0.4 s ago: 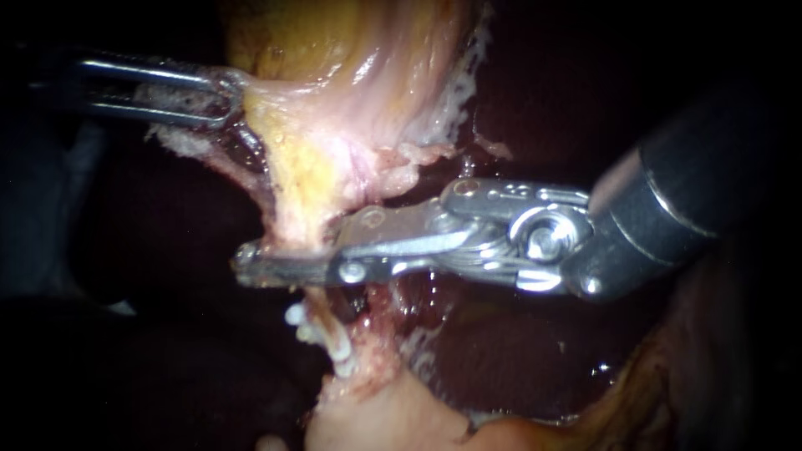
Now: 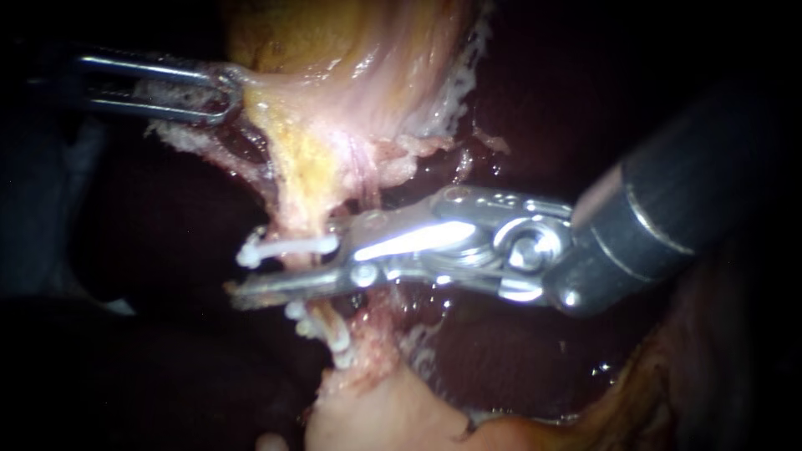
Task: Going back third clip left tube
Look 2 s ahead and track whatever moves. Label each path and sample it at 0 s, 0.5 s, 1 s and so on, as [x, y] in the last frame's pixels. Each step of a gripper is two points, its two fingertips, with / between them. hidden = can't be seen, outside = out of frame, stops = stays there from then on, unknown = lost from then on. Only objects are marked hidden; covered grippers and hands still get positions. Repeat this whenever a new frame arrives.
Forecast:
white surgical clip: [287, 248] [294, 227] [289, 224] [293, 223] [303, 223]
left gripper: [241, 85]/[236, 106] [238, 83]/[233, 104] [237, 83]/[232, 105] [246, 87]/[240, 108] [261, 91]/[254, 113]
right gripper: [252, 234]/[231, 294] [284, 209]/[264, 276] [394, 210]/[388, 288] [468, 209]/[471, 296] [480, 208]/[484, 296]

